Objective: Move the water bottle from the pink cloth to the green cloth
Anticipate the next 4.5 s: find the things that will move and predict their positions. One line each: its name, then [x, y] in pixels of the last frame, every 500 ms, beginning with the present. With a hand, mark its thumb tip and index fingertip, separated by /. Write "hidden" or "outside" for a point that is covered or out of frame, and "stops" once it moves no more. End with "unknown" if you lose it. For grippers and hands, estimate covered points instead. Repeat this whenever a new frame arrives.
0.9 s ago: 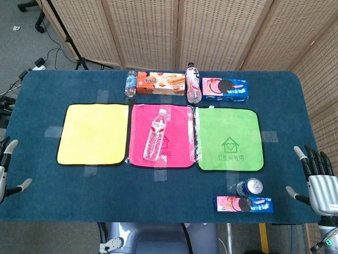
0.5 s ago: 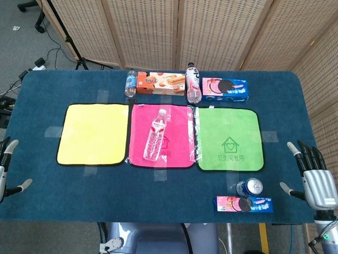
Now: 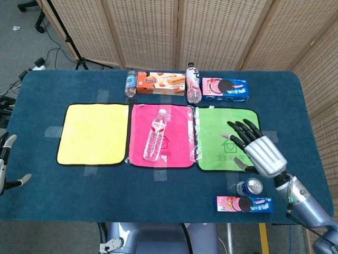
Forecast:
clear water bottle with white cap: [156, 135] [156, 135] [156, 136] [159, 136] [169, 136] [190, 132] [213, 127] [221, 126] stops
left robot hand: [31, 175]/[15, 136] [32, 173]/[18, 134] [31, 173]/[17, 134] [32, 173]/[19, 134] [34, 173]/[22, 135] [37, 174]/[26, 136] [39, 176]/[28, 137] [39, 177]/[29, 138] [38, 177]/[27, 138] [36, 177]/[24, 138]
right robot hand: [235, 159]/[222, 134] [180, 157]/[165, 144] [153, 152]/[138, 142] [158, 152]/[145, 143] [169, 151]/[158, 141] [191, 148]/[182, 138] [213, 145]/[204, 135] [221, 148]/[210, 137] [243, 154]/[234, 129] [263, 157]/[259, 119]

